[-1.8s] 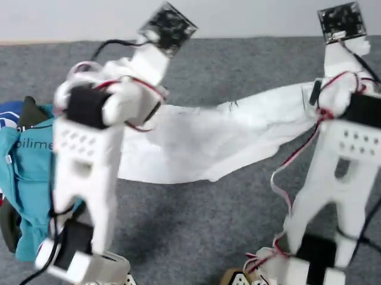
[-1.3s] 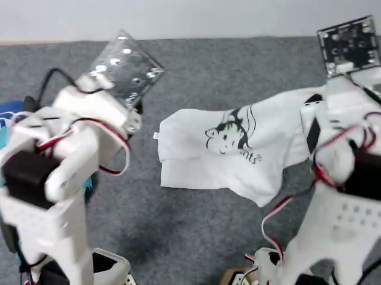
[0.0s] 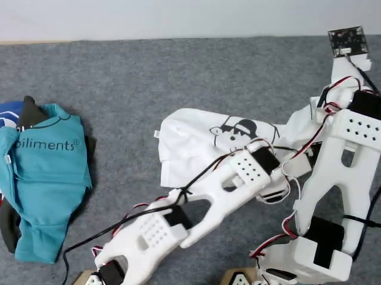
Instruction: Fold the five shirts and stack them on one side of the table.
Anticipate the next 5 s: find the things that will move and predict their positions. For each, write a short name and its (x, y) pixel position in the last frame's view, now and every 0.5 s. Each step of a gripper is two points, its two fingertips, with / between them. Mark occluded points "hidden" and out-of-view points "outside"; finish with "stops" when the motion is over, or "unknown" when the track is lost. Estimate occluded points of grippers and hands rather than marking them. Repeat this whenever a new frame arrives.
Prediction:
white T-shirt with cartoon print: (244, 151) (243, 151) (242, 150) (239, 150) (231, 152) (225, 154) stops
left gripper: (275, 188)/(278, 189) (247, 171)/(250, 173) (218, 155)/(222, 157) (190, 141)/(194, 145) (161, 139)/(169, 146) (142, 138)/(152, 148) (145, 134)/(157, 143) (139, 122)/(151, 130) (148, 133)/(160, 144) (151, 131)/(161, 140) (154, 130)/(161, 136)
right gripper: (317, 116)/(321, 116) (314, 115)/(319, 115) (311, 114)/(316, 114) (304, 115)/(309, 115) (281, 124)/(286, 123) (263, 132)/(267, 131) (263, 132)/(267, 131) (263, 131)/(267, 130) (264, 130)/(268, 129) stops

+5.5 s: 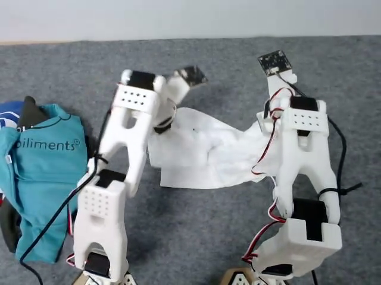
white T-shirt with cartoon print: (225, 153) (223, 132) (220, 110) (208, 92) (208, 125) (215, 139) (223, 145) (224, 148) (225, 157) (218, 162) (212, 153)
left gripper: (157, 128)/(161, 132) (123, 91)/(129, 93) (89, 53)/(96, 55) (25, 22)/(35, 24) (6, 67)/(17, 70) (15, 89)/(24, 94) (27, 101)/(36, 108) (26, 127)/(34, 135) (21, 154)/(30, 161) (45, 128)/(53, 134) (87, 106)/(93, 111)
right gripper: (266, 127)/(270, 126) (285, 92)/(291, 91) (304, 57)/(311, 57) (348, 35)/(359, 34) (374, 69)/(379, 69) (380, 83)/(380, 83) (380, 89)/(380, 89) (380, 80)/(380, 80) (380, 75)/(380, 75) (333, 71)/(337, 70) (281, 56)/(287, 55)

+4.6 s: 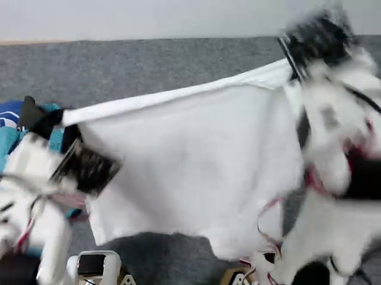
white T-shirt with cartoon print: (211, 156) (213, 152) (212, 142) (214, 134) (215, 152) (214, 163) (211, 167) (208, 169) (204, 148) (201, 88) (209, 78)
left gripper: (61, 113)/(68, 118) (96, 104)/(102, 109) (113, 74)/(119, 78) (120, 62)/(126, 66) (117, 101)/(122, 103) (116, 137)/(121, 139) (111, 146)/(115, 148) (108, 144)/(112, 146) (102, 92)/(108, 94) (75, 0)/(83, 3) (43, 3)/(54, 10)
right gripper: (301, 66)/(308, 65) (274, 52)/(280, 51) (262, 41)/(266, 39) (257, 37)/(261, 35) (258, 78)/(263, 77) (253, 129)/(257, 128) (255, 163)/(259, 161) (260, 178)/(265, 177) (275, 114)/(281, 113) (315, 19)/(321, 18) (380, 24)/(380, 24)

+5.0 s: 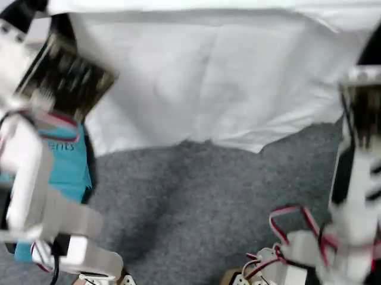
white T-shirt with cartoon print: (208, 74) (214, 137) (208, 166) (213, 141) (215, 129) (215, 140) (215, 153) (212, 160) (211, 163) stops
left gripper: (46, 2)/(57, 8) (10, 21)/(23, 31) (108, 105)/(114, 107) (116, 69)/(122, 71) (120, 54)/(126, 57) (119, 80)/(124, 82) (117, 114)/(122, 116) (113, 139)/(120, 142) (107, 141)/(116, 145) (104, 133)/(115, 138) (107, 130)/(119, 135)
right gripper: (380, 21)/(380, 21) (380, 68)/(380, 68) (295, 87)/(301, 86) (280, 56)/(285, 55) (271, 47)/(275, 46) (269, 84)/(273, 83) (267, 134)/(272, 133) (264, 176)/(271, 175) (262, 193)/(274, 191) (261, 187)/(278, 183) (262, 171)/(280, 167)

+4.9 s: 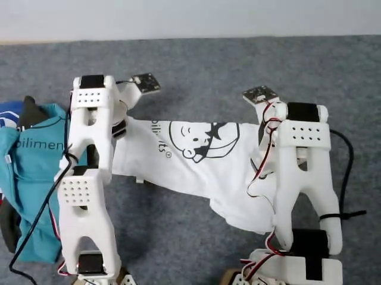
white T-shirt with cartoon print: (211, 165) (211, 165) (211, 164) (215, 159) (219, 153) (219, 150) stops
left gripper: (107, 133)/(118, 138) (107, 119)/(119, 124) (119, 120)/(132, 125) (122, 123)/(135, 128) (125, 126)/(138, 131) (123, 142)/(135, 147) (116, 160)/(128, 164) (106, 147)/(119, 154) (113, 124)/(125, 131) (116, 123)/(127, 128) (121, 131)/(132, 135)
right gripper: (262, 177)/(280, 173) (263, 146)/(279, 142) (250, 137)/(264, 133) (251, 132)/(265, 129) (252, 128)/(266, 126) (253, 127)/(266, 125) (254, 127)/(267, 125) (253, 125)/(267, 122) (245, 124)/(259, 121) (254, 146)/(267, 144) (257, 148)/(269, 146)

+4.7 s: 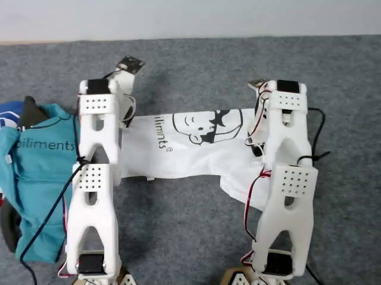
left gripper: (117, 123)/(127, 127) (124, 136)/(135, 141) (131, 149)/(143, 155) (116, 155)/(128, 160) (125, 131)/(137, 137) (129, 122)/(141, 128) (131, 119)/(143, 123) (132, 107)/(144, 111) (155, 117)/(167, 122) (148, 160)/(158, 166) (148, 158)/(160, 163)
right gripper: (257, 155)/(270, 153) (256, 144)/(269, 142) (255, 133)/(268, 131) (257, 129)/(270, 127) (244, 126)/(258, 123) (246, 139)/(260, 137) (252, 157)/(266, 154) (248, 155)/(262, 152) (246, 131)/(260, 128) (253, 130)/(267, 127) (255, 130)/(268, 127)

